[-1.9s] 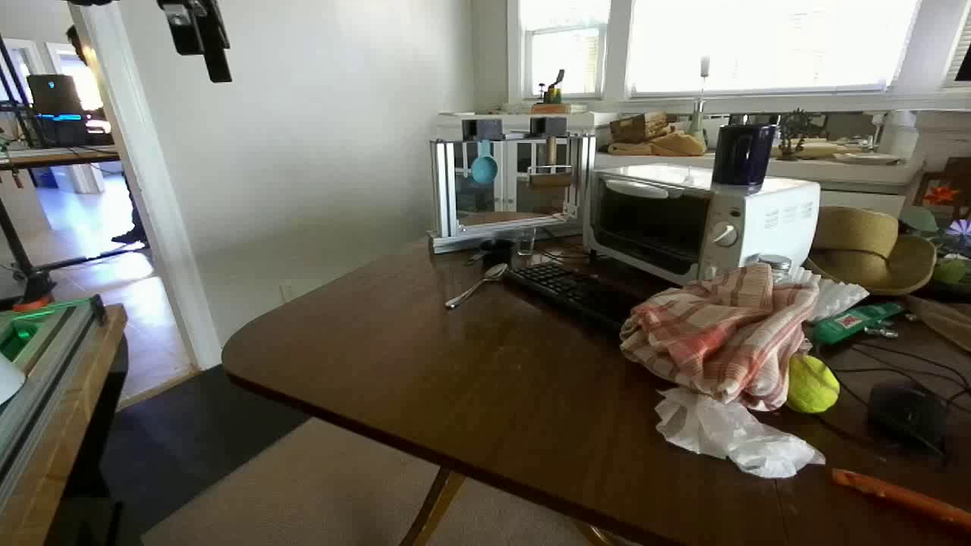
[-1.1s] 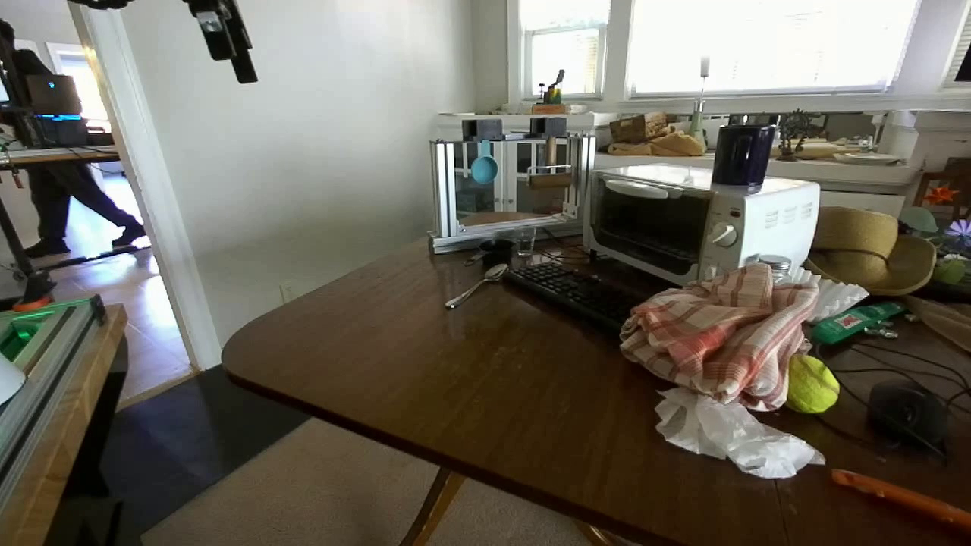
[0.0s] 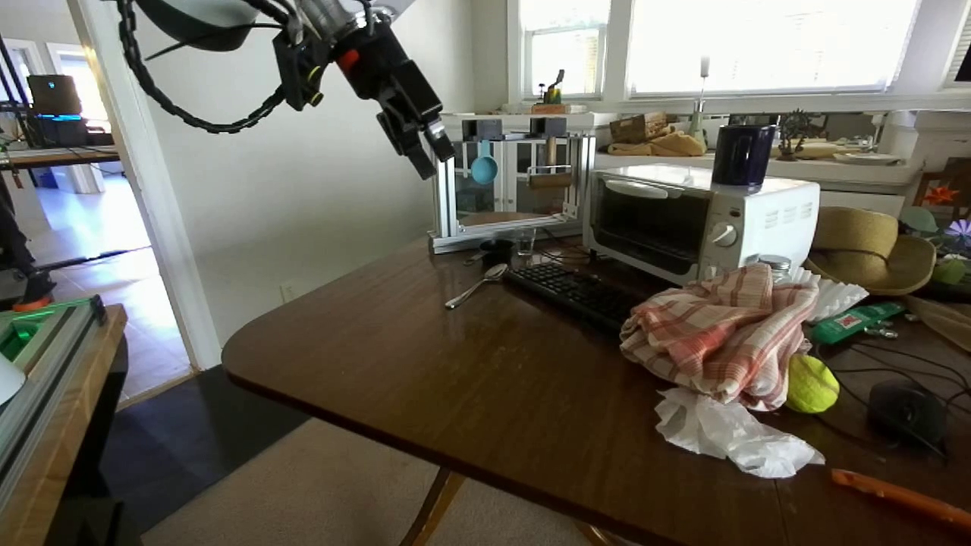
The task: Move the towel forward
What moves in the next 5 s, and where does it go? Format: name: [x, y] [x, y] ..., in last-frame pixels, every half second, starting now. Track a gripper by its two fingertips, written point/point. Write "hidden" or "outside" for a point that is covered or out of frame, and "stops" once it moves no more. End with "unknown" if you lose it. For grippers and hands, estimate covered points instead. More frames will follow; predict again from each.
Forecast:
gripper: [451, 159]/[432, 177] [497, 136]/[472, 166] [500, 133]/[475, 168] [520, 155]/[505, 207] [544, 269]/[520, 295] [610, 269]/[576, 293] [615, 276]/[580, 300] [626, 295]/[589, 320] [642, 292]/[606, 320] [652, 301]/[619, 331] [650, 321]/[636, 334]

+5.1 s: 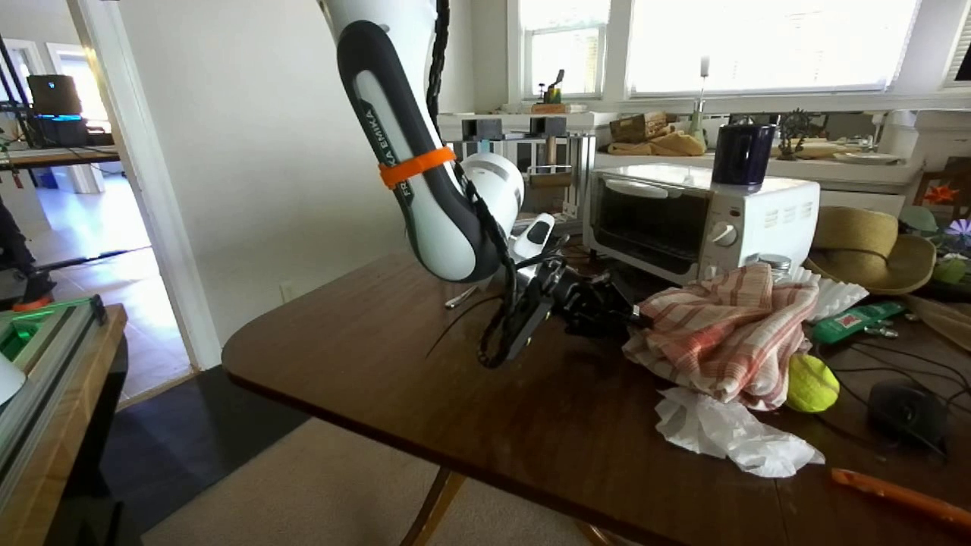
red and white checked towel: [721, 334] [722, 332] [712, 312] [642, 254] [596, 239] [579, 267] [565, 298] [556, 307] [548, 310] [531, 311] [496, 306]
yellow tennis ball: [806, 382] [803, 382] [785, 381] [779, 384] stops
gripper: [650, 324]/[641, 332] [655, 316]/[651, 319] [662, 255]/[658, 258] [630, 164]/[626, 168] [580, 176]/[576, 179] [557, 213]/[553, 215] [540, 257]/[536, 259] [517, 272]/[513, 273] [508, 280]/[504, 281] [488, 269]/[484, 271] [447, 245]/[443, 247]

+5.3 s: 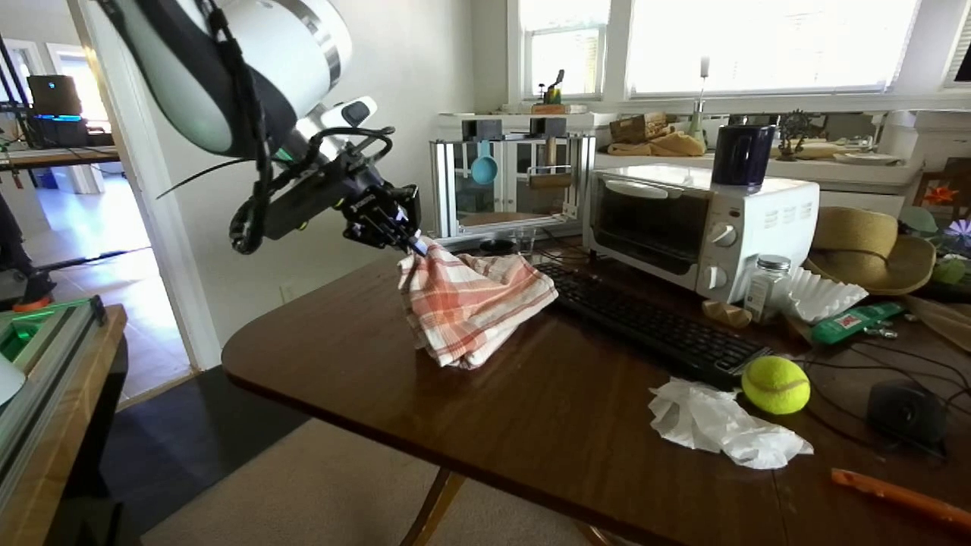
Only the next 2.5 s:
red and white checked towel: [472, 303] [442, 324] [423, 338] stops
gripper: [423, 255]/[418, 257] [378, 293]/[373, 295] [357, 336]/[334, 343] [356, 324]/[301, 332] [382, 279]/[328, 281] [389, 273]/[340, 271]

